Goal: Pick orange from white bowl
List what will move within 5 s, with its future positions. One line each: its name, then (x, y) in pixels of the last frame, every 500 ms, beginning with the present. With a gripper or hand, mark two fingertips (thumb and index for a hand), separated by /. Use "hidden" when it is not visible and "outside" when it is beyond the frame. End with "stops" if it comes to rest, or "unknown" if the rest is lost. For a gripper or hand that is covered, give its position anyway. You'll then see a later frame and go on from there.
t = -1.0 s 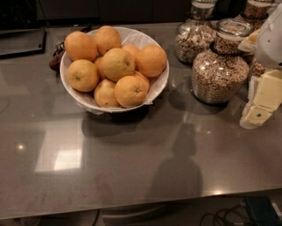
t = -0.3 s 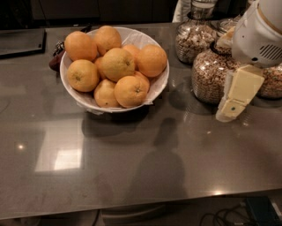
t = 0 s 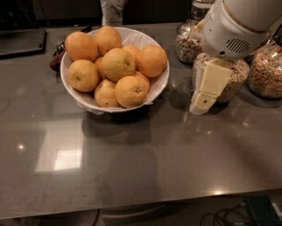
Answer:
maroon pouch with keys: (64, 54) (64, 54) (37, 41) (9, 29) stops
robot gripper: (195, 112)/(189, 36) (190, 110)/(185, 35) (168, 104)/(168, 32) (148, 98)/(153, 29) (141, 98)/(147, 28) (134, 97)/(141, 26) (125, 90)/(135, 21) (114, 81)/(125, 17) (105, 77)/(117, 23) (103, 82)/(116, 29) (101, 87)/(114, 35)

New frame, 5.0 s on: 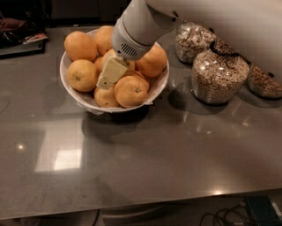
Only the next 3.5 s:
yellowish orange: (118, 64) (118, 64) (118, 64) (118, 65) (119, 65) (119, 64) (119, 63) (117, 48)
pink printed card: (35, 38) (35, 38) (35, 38) (24, 41) (14, 44) (7, 46) (8, 47) (15, 40)
paper cup: hidden hidden hidden hidden hidden (54, 5) (50, 17) hidden
robot gripper: (101, 87)/(114, 35) (100, 88)/(112, 36) (99, 88)/(110, 38) (102, 85)/(113, 44) (105, 83)/(116, 49) (107, 80)/(119, 52) (107, 79)/(121, 49) (105, 64)/(115, 31)
human hand: outside outside (116, 15)/(111, 23) (95, 11)/(90, 16) (73, 6)/(68, 10) (59, 6)/(52, 10) (58, 16)/(48, 23) outside

